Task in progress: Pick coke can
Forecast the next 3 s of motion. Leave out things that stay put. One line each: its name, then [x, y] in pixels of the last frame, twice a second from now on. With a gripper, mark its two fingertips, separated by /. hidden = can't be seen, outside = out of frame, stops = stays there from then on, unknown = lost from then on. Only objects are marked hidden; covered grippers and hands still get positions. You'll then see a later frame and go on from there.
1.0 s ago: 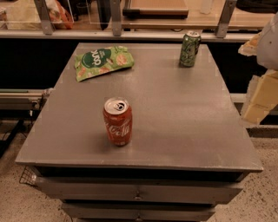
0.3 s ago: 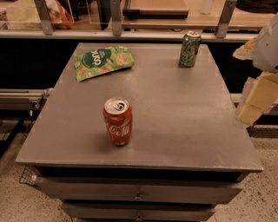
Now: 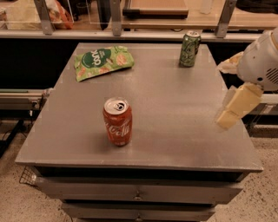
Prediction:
robot gripper with yellow fingers: [218, 127]/[218, 67] [184, 128]/[197, 73] [152, 129]/[172, 73] [130, 139]/[155, 84] [116, 148]/[144, 95] [108, 145]/[136, 101] [104, 130]/[125, 108]

